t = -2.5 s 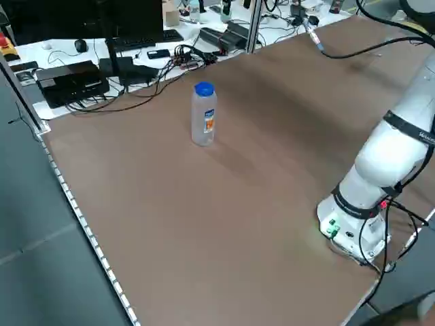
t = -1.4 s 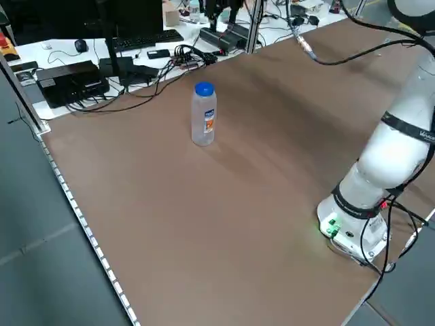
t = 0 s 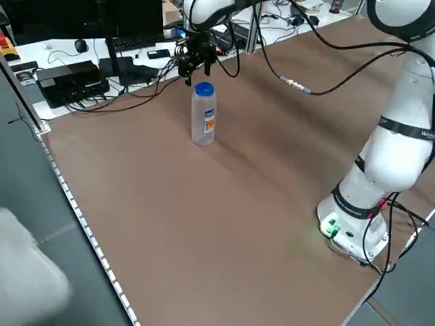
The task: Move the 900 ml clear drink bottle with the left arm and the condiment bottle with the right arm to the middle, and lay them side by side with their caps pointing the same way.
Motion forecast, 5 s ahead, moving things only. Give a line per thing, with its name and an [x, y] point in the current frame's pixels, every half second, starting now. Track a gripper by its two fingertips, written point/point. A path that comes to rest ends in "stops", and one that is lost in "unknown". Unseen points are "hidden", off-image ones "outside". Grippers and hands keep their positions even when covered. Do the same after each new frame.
clear drink bottle with blue cap: [204, 114] [204, 114] [204, 114] [204, 114] [204, 114] [204, 114] [204, 113] [207, 107] [210, 100] [234, 92] [248, 85]
slim clear condiment bottle with white cap: [390, 34] [390, 34] [390, 34] [390, 34] [390, 34] [390, 34] [390, 34] [390, 33] [390, 31] [381, 30] [367, 38]
left gripper: [188, 86]/[207, 75] [183, 89]/[204, 79] [181, 91]/[203, 81] [187, 90]/[209, 80] [189, 92]/[211, 83] [192, 94]/[212, 85] [195, 94]/[213, 85] [200, 88]/[216, 78] [205, 81]/[218, 71] [230, 71]/[238, 62] [248, 65]/[250, 56]

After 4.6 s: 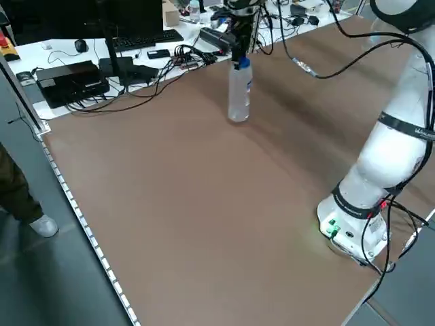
clear drink bottle with blue cap: [240, 90] [250, 84] [260, 78] [268, 75] [272, 77] stops
slim clear condiment bottle with white cap: [379, 29] [364, 40] [350, 51] [340, 60] [335, 65] [330, 66] [324, 64] stops
left gripper: [237, 69]/[243, 60] [251, 64]/[252, 55] [265, 59]/[260, 50] [275, 56]/[266, 48] [279, 58]/[269, 51] [279, 59]/[269, 52] [278, 60]/[268, 52] [279, 57]/[265, 48] [273, 55]/[264, 46] [264, 52]/[262, 42] [260, 46]/[268, 38]
right gripper: outside outside outside [346, 37]/[356, 39] [342, 42]/[351, 44] [336, 42]/[346, 45] [330, 41]/[339, 43] [330, 40]/[338, 43] [328, 39]/[338, 43] [325, 36]/[341, 40] [325, 32]/[344, 37]

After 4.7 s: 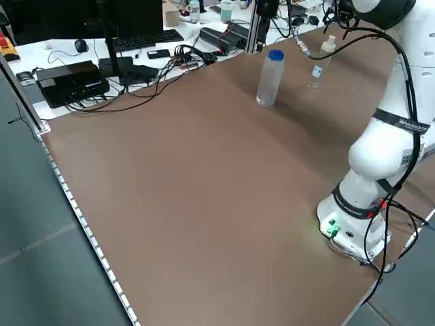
left gripper: [260, 51]/[261, 41] [261, 43]/[273, 37] [261, 42]/[280, 38] [260, 45]/[285, 44] [259, 48]/[290, 49] [263, 50]/[292, 52] [267, 53]/[295, 55] [267, 54]/[292, 56] [268, 55]/[289, 57] [267, 54]/[286, 56] [267, 50]/[284, 52]
right gripper: [324, 34]/[343, 39] [326, 31]/[345, 35] [329, 26]/[348, 31] [331, 21]/[349, 26] [333, 15]/[351, 22] [335, 18]/[352, 26] [337, 22]/[353, 30] [332, 24]/[349, 32] [326, 27]/[344, 35] [324, 31]/[342, 38] [324, 35]/[340, 41]

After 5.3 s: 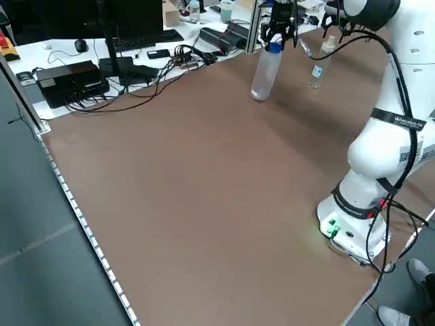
clear drink bottle with blue cap: [266, 72] [264, 70] [262, 67] [260, 65] [261, 67] [261, 69] [261, 71] stops
slim clear condiment bottle with white cap: [322, 62] [322, 63] [322, 63] [323, 63] [324, 63] [324, 63] [325, 62] [323, 60] [318, 59] [311, 59] [311, 59]
left gripper: [266, 48]/[283, 50] [267, 48]/[278, 46] [268, 47]/[273, 42] [269, 46]/[268, 38] [270, 48]/[267, 40] [271, 50]/[265, 41] [271, 51]/[264, 42] [273, 50]/[263, 40] [270, 42]/[265, 32] [266, 33]/[268, 23] [252, 27]/[263, 19]
right gripper: [324, 38]/[339, 43] [325, 40]/[338, 44] [326, 42]/[336, 45] [327, 43]/[335, 46] [329, 43]/[337, 44] [331, 43]/[338, 42] [333, 42]/[339, 40] [331, 39]/[338, 37] [325, 39]/[332, 35] [318, 39]/[326, 33] [317, 40]/[325, 34]

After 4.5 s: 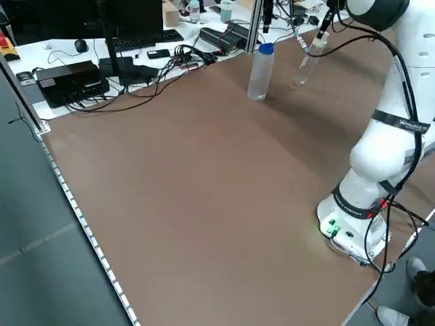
left gripper: [266, 33]/[268, 23] [252, 27]/[263, 19] [239, 22]/[257, 16] [229, 13]/[250, 8] [223, 6]/[246, 2] [223, 6]/[245, 2] [223, 7]/[245, 2] [223, 8]/[245, 2] stops
right gripper: [318, 39]/[326, 33] [317, 40]/[325, 34] [317, 41]/[324, 35] [316, 40]/[323, 34] [314, 38]/[321, 33] [314, 38]/[320, 31] [318, 31]/[324, 25] [326, 21]/[332, 16] [334, 11]/[340, 7] outside outside

